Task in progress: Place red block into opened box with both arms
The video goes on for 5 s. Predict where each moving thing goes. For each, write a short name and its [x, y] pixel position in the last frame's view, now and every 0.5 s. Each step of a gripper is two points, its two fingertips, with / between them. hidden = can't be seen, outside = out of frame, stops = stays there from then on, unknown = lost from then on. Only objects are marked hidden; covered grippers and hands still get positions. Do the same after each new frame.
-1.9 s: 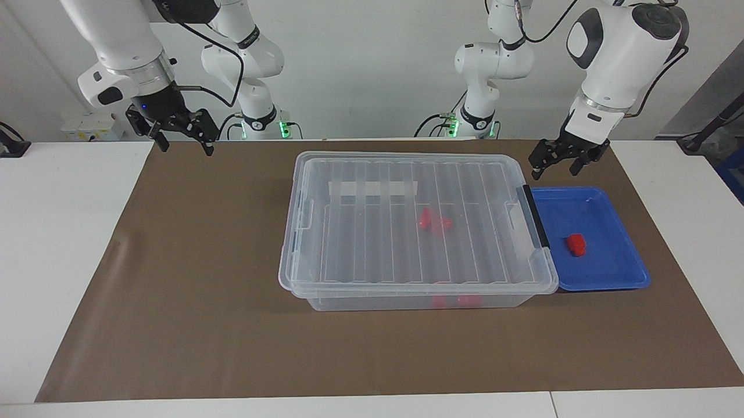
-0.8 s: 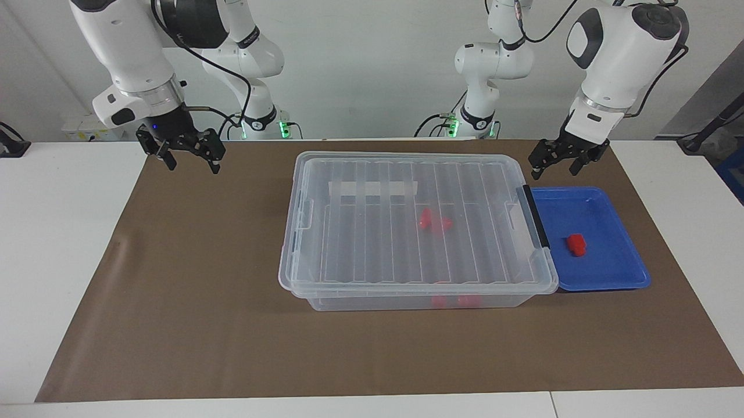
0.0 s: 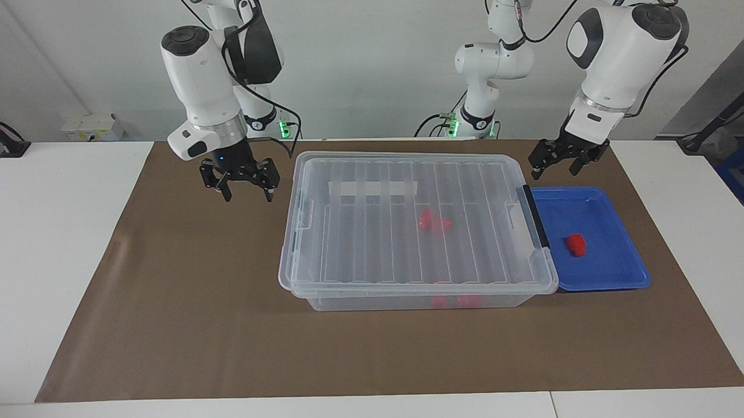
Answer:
clear plastic box lid: [414, 223] [414, 223] [414, 223] [407, 223] [378, 223] [342, 223] [324, 222] [313, 222] stops
robot's left gripper: [537, 177]/[572, 172] [537, 177]/[572, 172] [537, 177]/[572, 172] [537, 177]/[572, 172] [537, 176]/[572, 172] [542, 177]/[577, 171] [546, 176]/[580, 171] [578, 183]/[616, 180] [582, 206]/[617, 204] [577, 222]/[608, 218] [567, 239]/[595, 233]
robot's right gripper: [239, 204]/[276, 204] [257, 211]/[292, 210] [267, 216]/[302, 214] [257, 218]/[292, 217] [225, 222]/[260, 221] [192, 218]/[227, 219] [169, 218]/[205, 217] [161, 218]/[198, 216] [157, 217]/[195, 215] [168, 195]/[208, 196] [171, 172]/[213, 173]

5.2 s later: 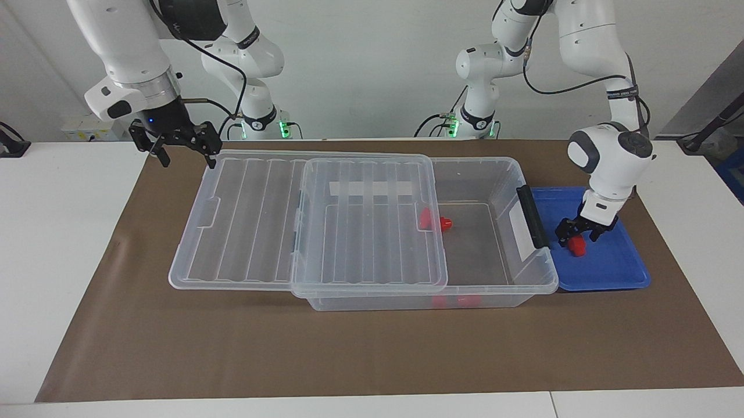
red block: [575, 244] [575, 244] [576, 244] [578, 245] [582, 240] [597, 220] [531, 218] [494, 233] [483, 243] [475, 253] [475, 256]
robot's left gripper: [564, 244]/[593, 238] [562, 245]/[591, 242] [564, 244]/[593, 241] [570, 246]/[581, 245] [578, 238]/[590, 238] [587, 213]/[600, 212] [511, 218]/[523, 214] [486, 236]/[497, 233] [473, 244]/[484, 242] [467, 255]/[477, 253] [468, 259]/[478, 256]
robot's right gripper: [169, 164]/[211, 166] [166, 151]/[209, 155] [172, 153]/[215, 156] stops

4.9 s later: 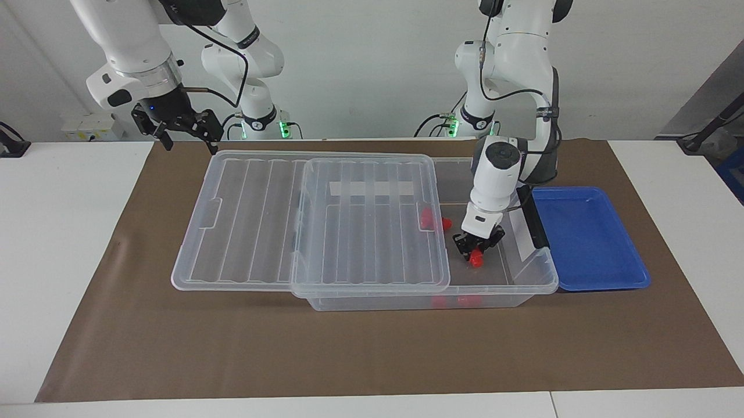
clear plastic box lid: [315, 222] [315, 222] [315, 222] [315, 222] [315, 222] [315, 222] [315, 222] [315, 222] [315, 222] [321, 222] [347, 222]
robot's left gripper: [468, 259]/[478, 256] [468, 259]/[478, 257] [464, 260]/[485, 255] [467, 255]/[490, 249] [475, 232]/[506, 223] [523, 208]/[559, 201] [577, 194]/[614, 188] [580, 176]/[616, 173] [563, 169]/[599, 168] [551, 170]/[588, 169] [557, 163]/[594, 161]
robot's right gripper: [171, 147]/[213, 151] [168, 148]/[209, 153] [168, 148]/[210, 153] [160, 154]/[201, 160] [157, 182]/[195, 188] [153, 214]/[162, 215] [155, 223]/[160, 224] [161, 227]/[166, 228] [170, 231]/[173, 231] [194, 231]/[196, 231] [219, 229]/[222, 229]

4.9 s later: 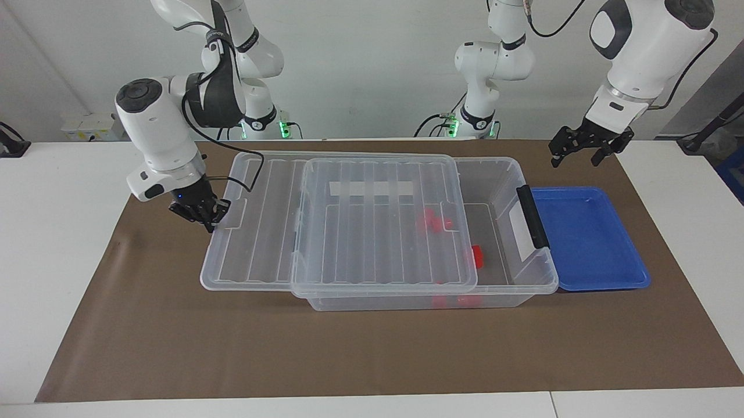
clear plastic box lid: [341, 222] [367, 222] [382, 222] [385, 222] [394, 222] [401, 222] [406, 222] [411, 223] stops
robot's right gripper: [211, 230]/[213, 230] [241, 227]/[243, 227] [253, 225]/[256, 225] [256, 225]/[260, 224] [265, 223]/[269, 222] [269, 222]/[274, 221] [272, 221]/[278, 220] [281, 218]/[287, 218] [267, 217]/[281, 216] [205, 195]/[243, 195] [166, 168]/[208, 172]

